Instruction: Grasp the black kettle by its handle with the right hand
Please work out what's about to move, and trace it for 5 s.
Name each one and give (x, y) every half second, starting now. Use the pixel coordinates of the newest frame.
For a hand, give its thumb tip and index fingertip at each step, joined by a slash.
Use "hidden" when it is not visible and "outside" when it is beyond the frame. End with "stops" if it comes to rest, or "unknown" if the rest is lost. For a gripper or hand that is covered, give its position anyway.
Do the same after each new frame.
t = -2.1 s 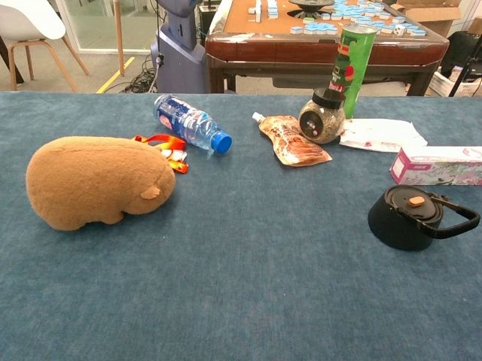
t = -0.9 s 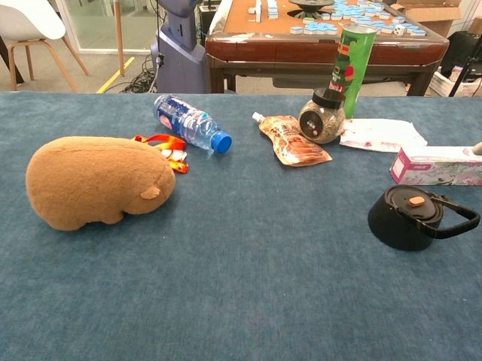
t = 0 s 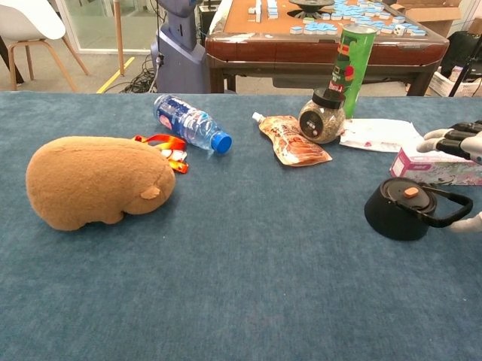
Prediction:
black kettle: (403, 208) (393, 199) (391, 199) (391, 199) (395, 198) (407, 196) (407, 196) (407, 196) (409, 197) (416, 205) (429, 230)
right robot hand: (448, 227)/(418, 149) (435, 221)/(400, 147) (434, 243)/(394, 168) (418, 271)/(381, 201) (450, 275)/(420, 213) (473, 252)/(452, 199) (455, 230)/(424, 165) (421, 220)/(384, 147) (404, 225)/(370, 159) (418, 243)/(381, 176) (423, 272)/(386, 206)

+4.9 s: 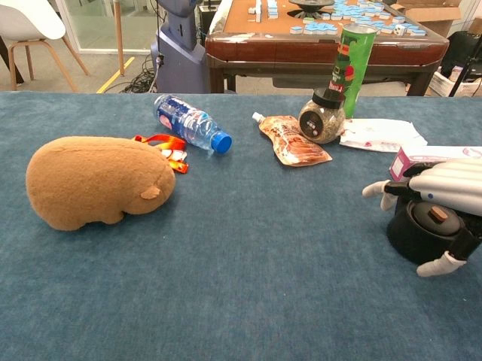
black kettle: (428, 229) (431, 232) (431, 232) (431, 232) (407, 229) (387, 232) (383, 233) (383, 233) (394, 243) (398, 250) (400, 254)
right robot hand: (419, 272)/(385, 208) (449, 260)/(404, 184) (479, 231)/(431, 149) (480, 205)/(442, 135) (448, 183)/(403, 116) (402, 172)/(366, 108) (416, 198)/(382, 137) (391, 220)/(361, 171) (390, 225)/(371, 190) (437, 261)/(405, 216) (460, 276)/(419, 219)

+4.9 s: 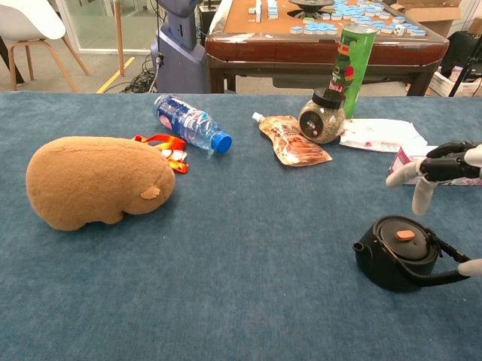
black kettle: (400, 254) (400, 254) (400, 254) (406, 256) (405, 256) (402, 257) (401, 264) (402, 266) (411, 263) (433, 255) (436, 222)
right robot hand: (459, 269)/(419, 212) (462, 305)/(422, 246) (466, 330)/(426, 272) (471, 343)/(439, 285) (476, 353)/(448, 297) (480, 359)/(455, 306) (478, 355)/(471, 312) (455, 329)/(480, 294) (424, 282)/(470, 250) (397, 220)/(464, 205) (394, 171)/(458, 164)

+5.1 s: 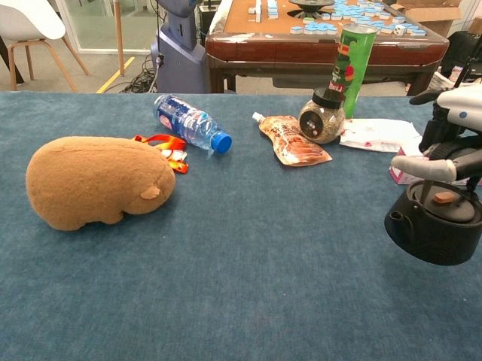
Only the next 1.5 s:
black kettle: (436, 215) (437, 207) (436, 196) (441, 198)
right robot hand: (393, 162)/(456, 156) (400, 161)/(440, 160) (397, 162)/(436, 161) (401, 162)/(440, 161)

